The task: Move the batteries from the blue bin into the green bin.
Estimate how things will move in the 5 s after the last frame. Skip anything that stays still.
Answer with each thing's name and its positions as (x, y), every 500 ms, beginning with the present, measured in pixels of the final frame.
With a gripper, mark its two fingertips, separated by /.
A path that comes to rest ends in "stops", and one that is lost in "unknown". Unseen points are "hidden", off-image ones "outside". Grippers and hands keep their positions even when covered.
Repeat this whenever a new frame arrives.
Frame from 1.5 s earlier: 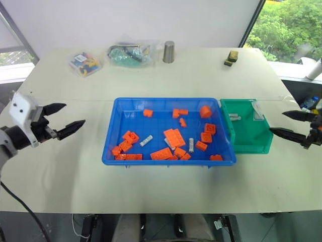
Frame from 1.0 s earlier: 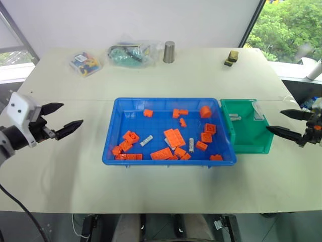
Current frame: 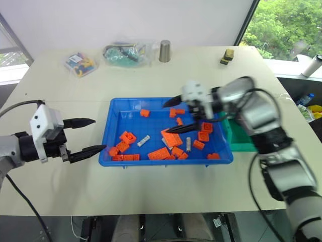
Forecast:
grey battery: (145, 141) (145, 136) (145, 132) (190, 110) (238, 117) (236, 125) hidden (241, 126) hidden hidden hidden
long orange brick: (178, 137) (178, 137) (178, 137) (178, 137) (178, 137) (178, 137) (177, 136) (176, 132) (160, 119) (140, 124) (131, 126)
left gripper: (96, 121)/(107, 146) (102, 119)/(112, 145) (107, 118)/(118, 143) (117, 114)/(126, 138) (119, 110)/(128, 133) (118, 111)/(127, 134) (118, 112)/(126, 135) (117, 111)/(126, 134) (118, 111)/(128, 134) (119, 112)/(129, 135) (122, 111)/(130, 135)
right gripper: (163, 106)/(166, 132) (156, 114)/(157, 132) (148, 123)/(148, 132) (191, 108)/(189, 113) (228, 101)/(222, 110) (198, 103)/(188, 117) (180, 127)/(169, 139) (181, 129)/(172, 138) (169, 118)/(161, 128) (156, 124)/(148, 136) (164, 135)/(154, 146)

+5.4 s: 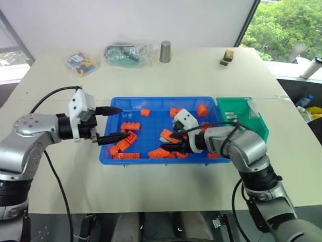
grey battery: (167, 142) (167, 142) (167, 142) hidden (177, 130) (178, 127) (179, 127) (176, 129) (176, 137) (243, 113) (239, 128)
long orange brick: (170, 136) (170, 136) (170, 136) (177, 137) (180, 127) (182, 123) (183, 122) stops
left gripper: (123, 110)/(131, 134) (123, 110)/(131, 134) (124, 113)/(132, 137) (124, 113)/(131, 137) (123, 112)/(130, 136) (123, 111)/(131, 135) (123, 111)/(131, 135) (124, 112)/(131, 136) (130, 117)/(136, 143) (141, 118)/(145, 143) (141, 117)/(145, 142)
right gripper: (169, 136)/(160, 146) (170, 135)/(160, 146) (166, 136)/(157, 147) (166, 139)/(156, 148) (171, 129)/(162, 139) (177, 128)/(167, 138) (179, 125)/(170, 135) (178, 127)/(172, 135) (180, 135)/(176, 140) (247, 114)/(242, 118) (238, 103)/(226, 114)

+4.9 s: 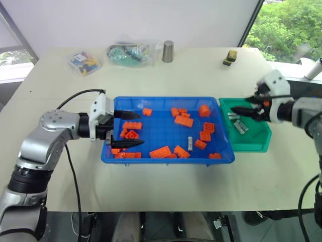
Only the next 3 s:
grey battery: (190, 144) (190, 144) (190, 144) (190, 138) (203, 130) (226, 124) (234, 121)
left gripper: (141, 117)/(145, 142) (140, 119)/(144, 145) (138, 119)/(143, 145) (139, 117)/(143, 143) (131, 109)/(135, 134) (117, 98)/(122, 122) (99, 87)/(106, 109)
right gripper: (245, 99)/(230, 108) (211, 120)/(209, 138) (192, 132)/(193, 154) (189, 129)/(188, 148) (216, 119)/(212, 136) (260, 108)/(252, 127) (286, 105)/(277, 125)

